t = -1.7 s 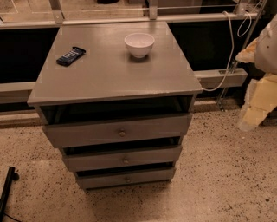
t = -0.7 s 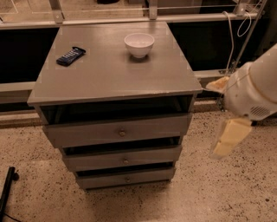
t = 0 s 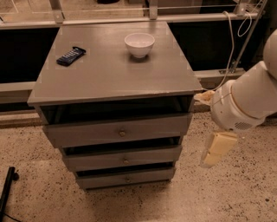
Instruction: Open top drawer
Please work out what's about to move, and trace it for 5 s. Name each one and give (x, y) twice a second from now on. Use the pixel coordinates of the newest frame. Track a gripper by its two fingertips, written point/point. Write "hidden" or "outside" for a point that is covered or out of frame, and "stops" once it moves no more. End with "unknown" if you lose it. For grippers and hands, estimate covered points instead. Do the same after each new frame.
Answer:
robot gripper with yellow fingers: (195, 97)/(204, 166) (174, 116)/(189, 181) (162, 118)/(176, 180) (159, 125)/(175, 179) (156, 122)/(174, 172) (155, 116)/(173, 161) (154, 111)/(171, 154) (153, 108)/(167, 148) (153, 110)/(164, 149) (154, 114)/(164, 151) (155, 118)/(163, 153)

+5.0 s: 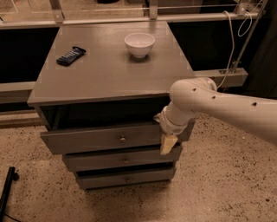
grey wooden drawer: (119, 126) (119, 129) (119, 130) (119, 130) (119, 130) (119, 130) (119, 130) (119, 131) (119, 133) (119, 134) (119, 137)
robot gripper with yellow fingers: (155, 118)/(163, 153) (153, 124)/(164, 164) (151, 125)/(163, 165) (150, 122)/(162, 163) (150, 119)/(162, 160) (150, 118)/(160, 158) (148, 124)/(156, 156) (146, 127)/(157, 160) (144, 131)/(158, 165) (144, 132)/(158, 167) (143, 137)/(161, 171)

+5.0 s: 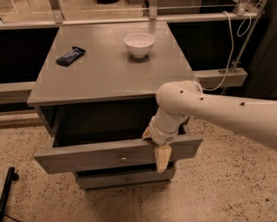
grey wooden drawer: (119, 137) (119, 137) (119, 137) (119, 138) (119, 140) stops
robot gripper with yellow fingers: (143, 137)/(161, 171) (143, 130)/(163, 171) (144, 131)/(161, 166) (145, 137)/(160, 169) (145, 143)/(164, 174) (144, 135)/(162, 162) (149, 132)/(159, 147) (154, 133)/(158, 137) (155, 136)/(158, 140) (154, 141)/(157, 144) (154, 145)/(157, 147)

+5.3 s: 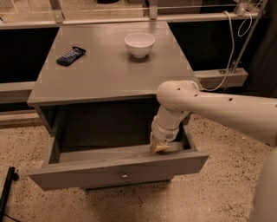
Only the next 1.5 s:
robot gripper with yellow fingers: (152, 150)/(155, 152) (152, 155)/(155, 158) (151, 160)/(155, 163) (153, 152)/(157, 156)

